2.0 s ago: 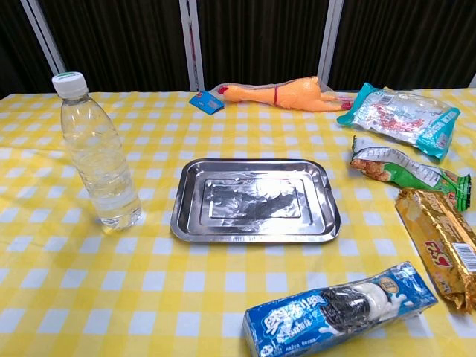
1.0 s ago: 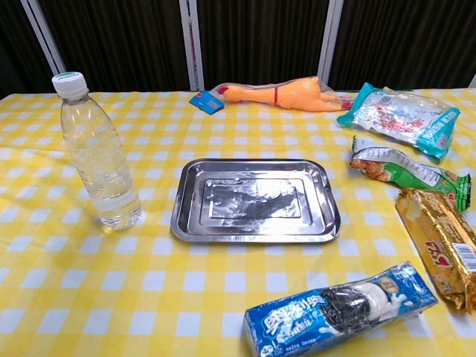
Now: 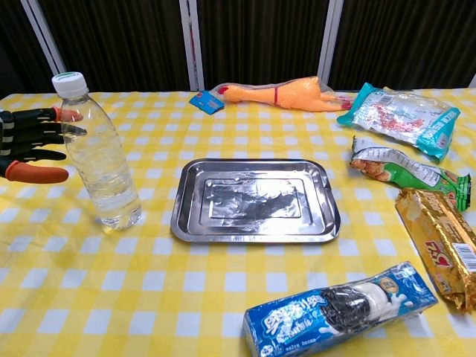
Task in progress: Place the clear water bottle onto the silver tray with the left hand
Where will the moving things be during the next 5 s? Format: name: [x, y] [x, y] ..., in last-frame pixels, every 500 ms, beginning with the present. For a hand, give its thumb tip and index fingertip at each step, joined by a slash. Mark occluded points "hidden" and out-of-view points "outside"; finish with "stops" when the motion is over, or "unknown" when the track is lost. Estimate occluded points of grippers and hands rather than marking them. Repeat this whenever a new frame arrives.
clear water bottle: [97, 155] [99, 155] [97, 155] [93, 146] [102, 113] [152, 91] [199, 0] [171, 0] [138, 48] [131, 38] [150, 4]
left robot hand: [68, 176]/[83, 117] [105, 178]/[115, 131] [109, 183]/[118, 142] [107, 169]/[114, 140] [118, 140]/[124, 112] [167, 120]/[170, 94] [205, 0]/[208, 0] [178, 0]/[183, 0] [148, 63]/[155, 50] [141, 51]/[149, 32] [159, 5]/[167, 1]

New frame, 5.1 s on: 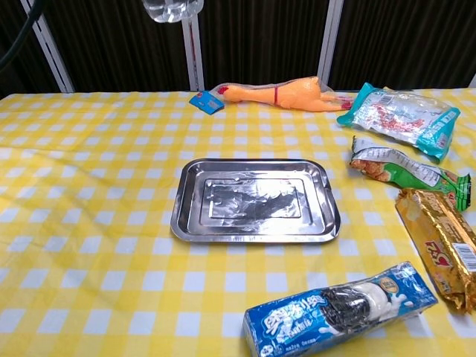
clear water bottle: [155, 0] [123, 0] [114, 58] [196, 62] [194, 63] [79, 48] [65, 58] [160, 79] [214, 109] [238, 130] [238, 144]
left robot hand: [164, 0]/[171, 0] [130, 0]/[138, 0] [126, 76]/[135, 60] [207, 78]/[210, 61] [206, 82]/[209, 64] [88, 69]/[99, 51] [71, 77]/[85, 60] [170, 103]/[175, 81] [227, 133]/[225, 109] [250, 152]/[247, 129] [248, 169]/[246, 136]

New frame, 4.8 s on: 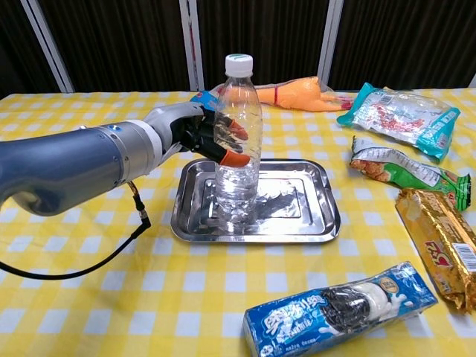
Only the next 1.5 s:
left robot hand: [249, 161]/[248, 137] [247, 182]/[242, 135] [187, 175]/[194, 112] outside

